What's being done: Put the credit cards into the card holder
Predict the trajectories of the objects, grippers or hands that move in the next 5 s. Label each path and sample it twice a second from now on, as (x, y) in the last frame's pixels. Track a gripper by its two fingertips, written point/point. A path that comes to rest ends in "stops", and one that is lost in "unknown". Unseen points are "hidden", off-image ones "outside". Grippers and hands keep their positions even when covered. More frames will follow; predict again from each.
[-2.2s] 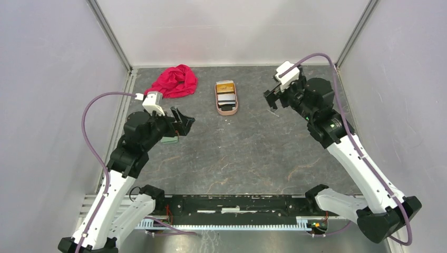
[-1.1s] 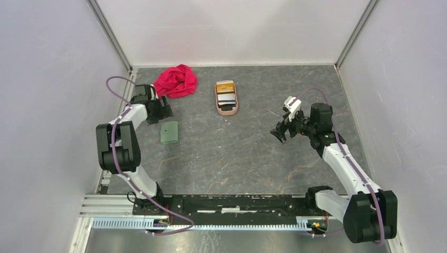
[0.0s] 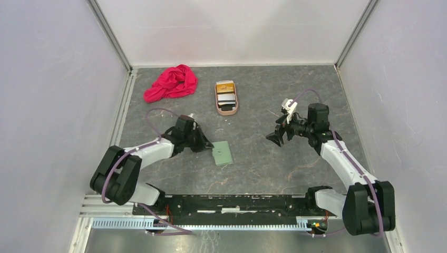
green card holder: (222, 153) (235, 154) (246, 154) (246, 154) (246, 154) (246, 154) (246, 154) (247, 154) (248, 154) stops
robot's left gripper: (212, 146)/(212, 146) (231, 138)/(238, 138) (223, 140)/(236, 140) (230, 147)/(241, 148) (234, 139)/(245, 138) (229, 149)/(240, 148) (234, 148)/(240, 147) (240, 148)/(241, 147) (242, 148)/(242, 148) (244, 148)/(244, 148) (246, 143)/(252, 142)
robot's right gripper: (266, 136)/(276, 122) (262, 146)/(268, 134) (257, 150)/(263, 148) (254, 154)/(259, 154) (251, 155)/(256, 154) (253, 152)/(257, 152) (251, 153)/(255, 153) (250, 152)/(254, 153) (252, 152)/(256, 153) (255, 152)/(257, 153) (258, 152)/(258, 152)

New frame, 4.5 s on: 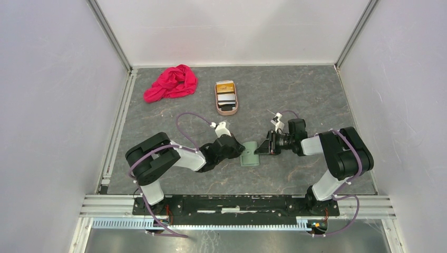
robot's left gripper: (244, 148)/(244, 148) (246, 141)/(252, 141) (256, 147)/(261, 148) (255, 151)/(258, 152) (251, 150)/(255, 151) (248, 149)/(253, 151) (247, 147)/(252, 149) (248, 146)/(254, 148) (249, 148)/(254, 150) stops

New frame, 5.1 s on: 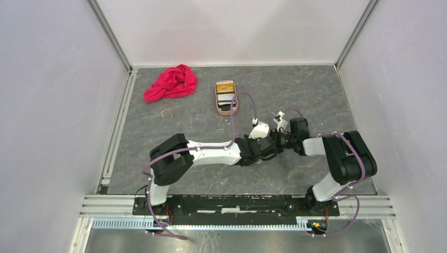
green card holder: hidden (252, 152) (252, 152) (252, 152) (250, 152) (249, 153) (250, 152) (246, 151) (244, 150) (243, 149) (255, 147)
robot's left gripper: (248, 149)/(248, 149) (247, 146)/(252, 148) (248, 149)/(255, 151) (250, 150)/(250, 150) (237, 147)/(237, 147) (242, 149)/(242, 149) (244, 146)/(244, 146) (241, 147)/(241, 147) (241, 152)/(241, 152) stops
robot's right gripper: (259, 150)/(259, 150) (259, 150)/(259, 150) (259, 150)/(259, 150) (259, 150)/(259, 150) (259, 148)/(260, 148) (256, 146)/(262, 135) (249, 161)/(252, 146) (254, 153)/(261, 140) (248, 153)/(253, 141) (254, 141)/(254, 141) (272, 145)/(272, 145)

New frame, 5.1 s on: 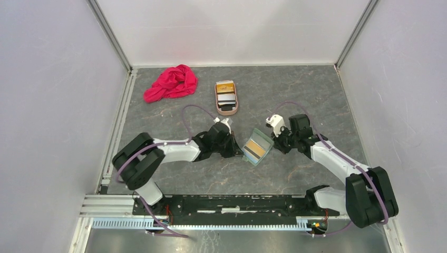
green card holder: (257, 147) (253, 152) (253, 152) (252, 151) (253, 148) (251, 149) (249, 151) stops
robot's left gripper: (243, 154)/(243, 154) (244, 156)/(244, 156) (243, 156)/(243, 156) (242, 155)/(242, 155) (240, 156)/(240, 156) (233, 159)/(235, 159) (239, 148)/(240, 148) (249, 149)/(249, 149) (252, 147)/(252, 147) (251, 144)/(251, 144) (240, 149)/(242, 149)
robot's right gripper: (275, 146)/(275, 146) (262, 138)/(263, 134) (251, 172)/(251, 172) (259, 149)/(259, 149) (262, 142)/(263, 140) (262, 146)/(263, 144) (260, 147)/(262, 145) (260, 148)/(261, 145) (263, 141)/(267, 131) (257, 154)/(258, 153) (255, 155)/(256, 154)

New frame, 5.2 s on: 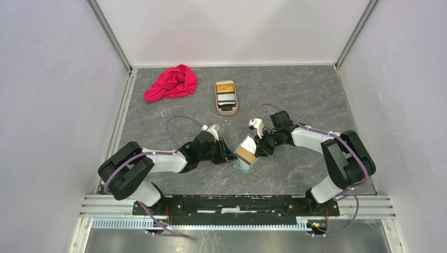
robot's left gripper: (235, 158)/(237, 158) (239, 163)/(241, 162) (238, 161)/(242, 159) (233, 157)/(237, 154) (229, 159)/(235, 156) (232, 157)/(237, 154) (242, 159)/(247, 157) (237, 163)/(243, 160) (231, 161)/(237, 158) stops
robot's right gripper: (255, 155)/(255, 154) (255, 156)/(255, 154) (254, 157)/(255, 154) (252, 162)/(252, 161) stops

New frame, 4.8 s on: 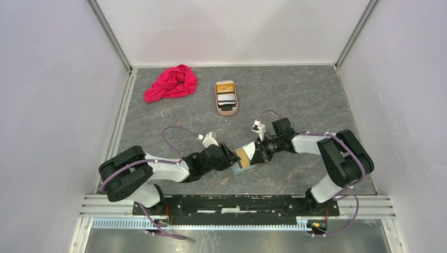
robot's left gripper: (233, 161)/(239, 158) (234, 161)/(239, 158) (233, 160)/(238, 157) (233, 160)/(239, 157) (235, 160)/(239, 157) (237, 158)/(241, 155) (238, 158)/(242, 155) (237, 159)/(241, 156) (236, 159)/(240, 156) (237, 158)/(241, 156) (240, 155)/(243, 153)
robot's right gripper: (251, 163)/(251, 162) (251, 163)/(251, 162) (250, 163)/(251, 162) (250, 163)/(251, 162) (250, 163)/(251, 162) (251, 163)/(253, 161) (253, 160)/(256, 156) (256, 156)/(256, 156) stops

